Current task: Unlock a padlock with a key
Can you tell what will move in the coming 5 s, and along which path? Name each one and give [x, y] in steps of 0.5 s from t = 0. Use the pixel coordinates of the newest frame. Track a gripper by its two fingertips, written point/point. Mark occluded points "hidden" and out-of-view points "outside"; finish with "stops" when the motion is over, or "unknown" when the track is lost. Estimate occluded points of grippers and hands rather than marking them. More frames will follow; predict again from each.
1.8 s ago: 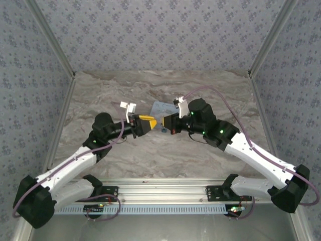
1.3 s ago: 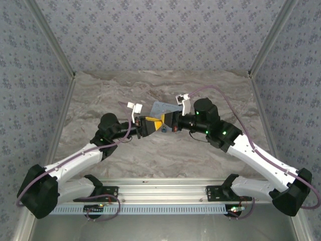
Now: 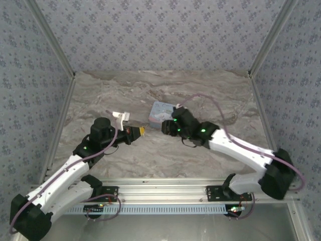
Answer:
small silver key: [144, 134] [142, 140] [140, 146] [140, 147] [139, 148] [140, 149] [141, 149] [145, 147] [149, 142] [151, 140] [155, 138]
robot's left gripper: [143, 129]/[143, 129] [139, 140]/[139, 140] [139, 143]/[140, 143] [139, 143]/[140, 143] [139, 144]/[139, 144] [139, 144]/[139, 144] [140, 145]/[140, 145] [146, 143]/[146, 143] [149, 136]/[150, 136] [153, 135]/[153, 135] [156, 134]/[156, 134]
robot's right gripper: [164, 126]/[172, 126] [156, 130]/[165, 130] [162, 127]/[171, 128] [160, 130]/[169, 130] [161, 126]/[169, 127] [165, 125]/[168, 125] [163, 127]/[165, 127] [160, 125]/[162, 125] [159, 128]/[161, 129] stops

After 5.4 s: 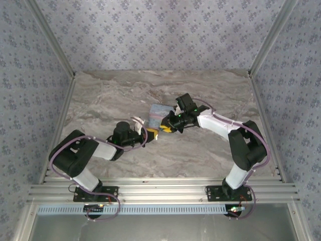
small blue padlock: [161, 130] [162, 129] [162, 129] [162, 129] [162, 128] [163, 129] [163, 129] [163, 130] [163, 130] [162, 133] [162, 137]
robot's left gripper: [158, 132]/[158, 132] [157, 132]/[157, 132] [158, 133]/[158, 133] [158, 132]/[158, 132] [159, 132]/[159, 132] [160, 132]/[160, 132] [161, 132]/[161, 132] [162, 133]/[162, 133] [162, 133]/[162, 133] [161, 133]/[161, 133] [159, 141]/[159, 141]
robot's right gripper: [161, 126]/[163, 128] [162, 126]/[164, 127] [162, 125]/[164, 127] [162, 126]/[164, 127] [162, 125]/[164, 127] [163, 126]/[165, 127] [163, 126]/[165, 128] [163, 127]/[165, 128] [162, 128]/[164, 129] [162, 128]/[164, 129] [158, 134]/[164, 138]

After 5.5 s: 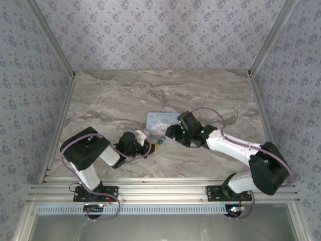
robot's right gripper: [167, 134]/[175, 138] [162, 141]/[169, 145] [157, 138]/[163, 143] [155, 136]/[160, 140] [157, 141]/[163, 147] [158, 142]/[164, 147] [156, 141]/[162, 147] [157, 141]/[161, 145] [158, 142]/[160, 144] [160, 144]/[162, 146] [160, 143]/[165, 149]

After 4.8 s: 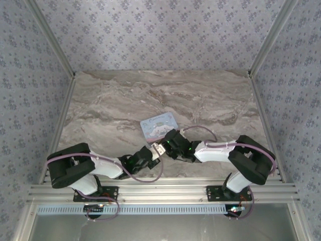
light blue cartoon tin box: [160, 129] [161, 129] [161, 129] [161, 129] [161, 130] [161, 129] [163, 128] [165, 128] [166, 128] [168, 128] [170, 130]
small blue padlock: hidden [161, 146] [161, 146] hidden hidden [164, 147] [167, 146] [169, 144] [170, 144] [174, 145] [179, 144]
small silver key: hidden [160, 147] [160, 147] hidden hidden [161, 150] [163, 149] [166, 147] [167, 146] [171, 147] [176, 146]
robot's left gripper: [160, 150]/[160, 150] [160, 149]/[161, 149] [160, 148]/[160, 148] [160, 150]/[160, 150] [160, 151]/[160, 152] [158, 148]/[162, 152] [146, 142]/[156, 150] [143, 143]/[154, 150] [141, 143]/[151, 150] stops
robot's right gripper: [160, 144]/[163, 147] [161, 141]/[167, 148] [161, 140]/[166, 145] [162, 142]/[166, 147] [162, 145]/[163, 146] [162, 144]/[163, 145] [167, 144]/[168, 145] [171, 140]/[171, 141] [171, 138]/[171, 138] [175, 142]/[176, 142] [182, 140]/[182, 140]

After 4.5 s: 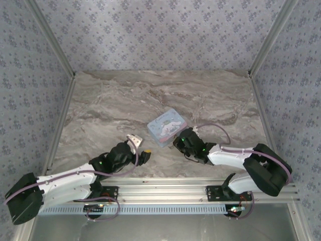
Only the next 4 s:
small blue padlock: [174, 145] [179, 144] [189, 144] [199, 144] [208, 143] stops
small silver key: [171, 147] [176, 146] [186, 146] [197, 146] [206, 146] stops
robot's left gripper: [139, 143]/[150, 150] [138, 144]/[149, 151] [133, 143]/[148, 151] [126, 135]/[142, 140] [120, 135]/[137, 139] [106, 125]/[124, 125] [95, 121]/[113, 120] [92, 119]/[109, 118] [94, 114]/[111, 114]
robot's right gripper: [175, 141]/[176, 142] [181, 140]/[182, 141] [188, 139]/[188, 140] [203, 143]/[203, 143] [204, 138]/[214, 143] [215, 123]/[233, 129] [221, 127]/[240, 130] [225, 124]/[243, 129] [220, 116]/[237, 119]

